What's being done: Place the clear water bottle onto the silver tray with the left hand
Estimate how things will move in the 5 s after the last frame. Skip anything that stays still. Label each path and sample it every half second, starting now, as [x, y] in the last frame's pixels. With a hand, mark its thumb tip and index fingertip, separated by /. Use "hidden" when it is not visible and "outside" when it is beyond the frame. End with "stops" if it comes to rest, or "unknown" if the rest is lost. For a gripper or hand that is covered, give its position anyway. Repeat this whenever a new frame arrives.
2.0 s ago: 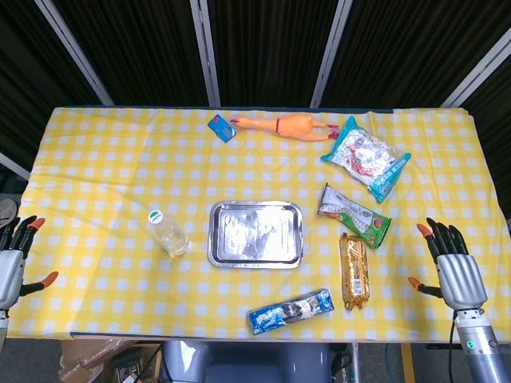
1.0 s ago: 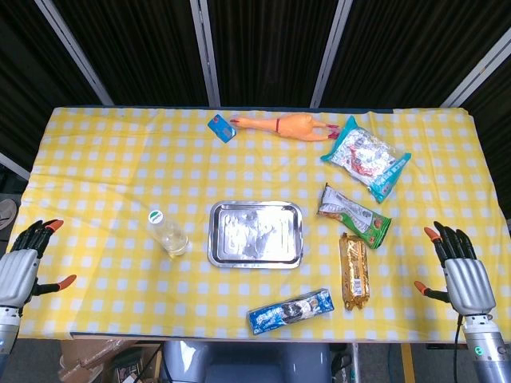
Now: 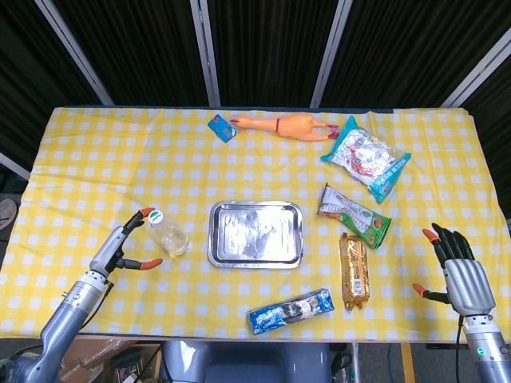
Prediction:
clear water bottle: [169, 235] [169, 235] [169, 235] [167, 232] [173, 223] [200, 215] [223, 195] [209, 197] [192, 206] [190, 205] [195, 177]
left robot hand: [161, 260]/[153, 209] [177, 255]/[173, 214] [176, 252]/[174, 216] [174, 244]/[172, 219] [181, 236]/[180, 211] [207, 228]/[204, 203] [232, 212]/[229, 178] [218, 214]/[217, 181] [200, 222]/[199, 194] [196, 222]/[196, 193] [206, 196]/[204, 163]

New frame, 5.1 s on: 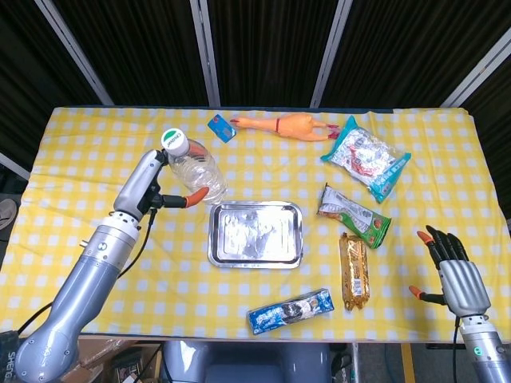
clear water bottle: [196, 169] [184, 193] [179, 205] [224, 210] [222, 209] [156, 199] [150, 203] [203, 210] [232, 213] [245, 221] [246, 227]
left robot hand: [208, 188]/[206, 154] [192, 211]/[192, 180] [186, 219]/[185, 195] [229, 225]/[229, 198] [228, 224]/[228, 197] [165, 214]/[163, 188] [157, 217]/[156, 192] [210, 224]/[210, 198] [239, 227]/[240, 203] [251, 233]/[253, 210] [250, 242]/[251, 210]

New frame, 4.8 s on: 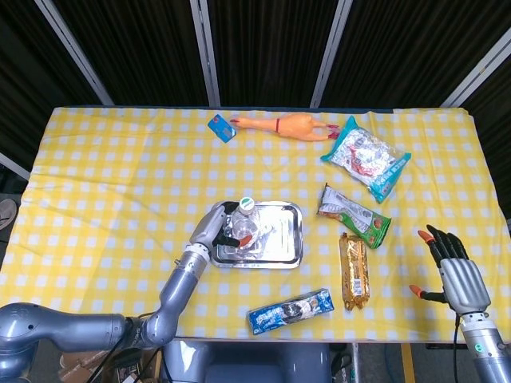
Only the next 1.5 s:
left robot hand: [251, 236]/[253, 213] [250, 251]/[248, 206] [218, 255]/[217, 201] [88, 255]/[77, 208]

